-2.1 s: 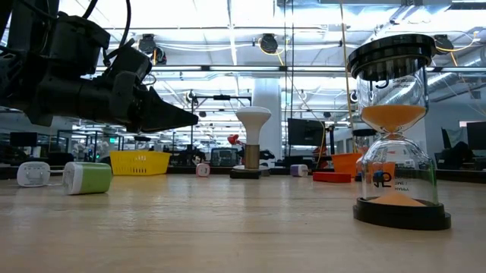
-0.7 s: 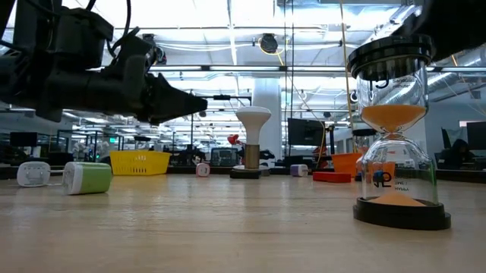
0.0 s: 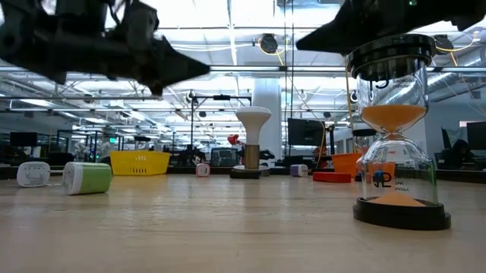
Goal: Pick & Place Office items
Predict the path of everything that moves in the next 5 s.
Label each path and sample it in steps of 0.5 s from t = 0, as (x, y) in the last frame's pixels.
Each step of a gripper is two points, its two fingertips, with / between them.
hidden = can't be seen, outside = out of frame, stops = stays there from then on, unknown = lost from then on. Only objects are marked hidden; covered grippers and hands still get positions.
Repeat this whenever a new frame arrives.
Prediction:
pink hourglass: hidden hidden hidden hidden hidden hidden hidden hidden (116, 118) (133, 140) (136, 152)
robot's left gripper: (210, 67)/(210, 67) (141, 54)/(141, 53) (21, 32)/(18, 26) outside outside outside outside (21, 83)/(21, 76) (128, 109)/(132, 107) (134, 133)/(137, 133) (128, 148)/(132, 148)
robot's right gripper: (296, 46)/(296, 46) (286, 32)/(286, 32) (286, 39)/(287, 39) stops

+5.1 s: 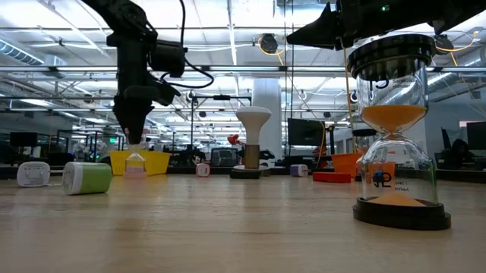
pink hourglass: (134, 153) (136, 153) (136, 153) (142, 133) (141, 112) (128, 129) (129, 140) (129, 146) (130, 150) stops
robot's left gripper: (130, 148)/(134, 148) (132, 142)/(140, 142) (133, 140)/(140, 141) (141, 128)/(147, 128) (142, 95)/(150, 95) (126, 119)/(135, 121) (128, 128)/(138, 130) (125, 136)/(136, 137) (128, 143)/(138, 145) (125, 144)/(138, 146) (123, 143)/(134, 146)

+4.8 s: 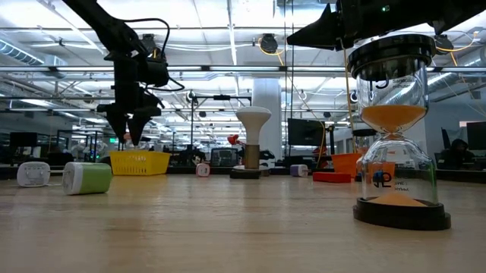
robot's left gripper: (123, 143)/(136, 146) (120, 143)/(132, 146) (107, 123)/(120, 125) (151, 102)/(152, 99) (179, 91)/(179, 90) (216, 102)/(216, 101) (224, 140)/(224, 140) (202, 138)/(202, 137) (205, 132)/(205, 131) (217, 142)/(219, 142) (217, 147)/(218, 147)
robot's right gripper: (287, 41)/(287, 41) (287, 41)/(287, 41) (287, 41)/(287, 41) (287, 41)/(287, 41) (312, 59)/(312, 59) (329, 83)/(329, 83) (321, 105)/(321, 105) (320, 107)/(320, 107) (319, 114)/(321, 114) (304, 131)/(310, 132) (297, 163)/(309, 161)

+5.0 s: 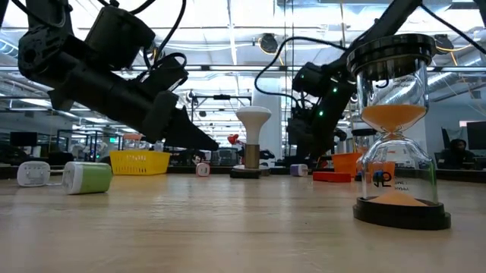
purple USB charger: (299, 171) (299, 168) (297, 155) (279, 159) (265, 176) (267, 175) stops
robot's left gripper: (217, 147)/(218, 147) (217, 147)/(218, 147) (216, 148)/(218, 148) (216, 150)/(217, 150) (216, 151)/(218, 151) (236, 139)/(241, 137) (247, 156)/(249, 161) (267, 176)/(270, 183) (267, 177)/(268, 181) (268, 175)/(270, 181) (269, 173)/(270, 178)
robot's right gripper: (297, 163)/(309, 161) (294, 171)/(304, 169) (292, 155)/(298, 155) (275, 158)/(275, 157) (264, 178)/(263, 175) (272, 132)/(270, 130) (298, 86)/(291, 92) (298, 84)/(290, 90) stops

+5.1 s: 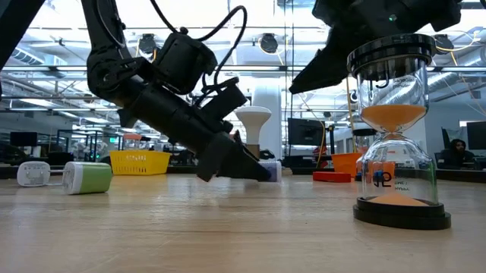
purple USB charger: (269, 171) (274, 126) (260, 100) (263, 93) (263, 95) (267, 99) (272, 101) (283, 100) (323, 101) (351, 122) (353, 149)
robot's left gripper: (267, 170)/(269, 177) (270, 124)/(277, 131) (256, 100)/(263, 103) (258, 93)/(264, 95) (257, 94)/(264, 97) (262, 97)/(269, 101) (267, 99)/(276, 104) (263, 98)/(275, 102) (247, 112)/(254, 114) (246, 119)/(248, 119) (247, 120)/(247, 120)
robot's right gripper: (292, 83)/(290, 91) (283, 85)/(293, 105) (285, 69)/(292, 100) (271, 71)/(277, 106) (258, 75)/(264, 103) (259, 83)/(266, 107) (262, 91)/(267, 108) (270, 95)/(274, 108) (319, 92)/(323, 97) (345, 127)/(354, 128) (347, 154)/(356, 154)

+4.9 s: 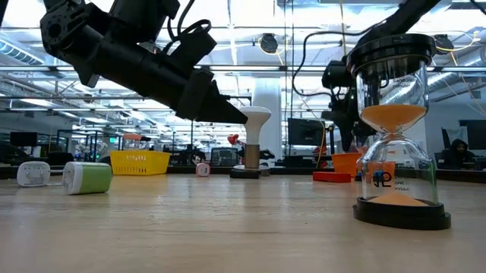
robot's left gripper: (247, 119)/(248, 119) (246, 121)/(246, 122) (245, 122)/(246, 122) (245, 122)/(246, 123) (245, 122)/(246, 123) (245, 123)/(246, 123) (245, 123)/(246, 123) (240, 133)/(241, 133) (236, 119)/(237, 120) (207, 91)/(207, 91) (195, 88)/(195, 88)
robot's right gripper: (346, 151)/(355, 151) (349, 163)/(359, 163) (345, 167)/(355, 167) (347, 170)/(358, 170) (341, 165)/(355, 164) (354, 153)/(361, 153) (361, 163)/(362, 163) (355, 145)/(356, 145) (343, 96)/(343, 96) (335, 63)/(335, 63) (337, 42)/(337, 43)

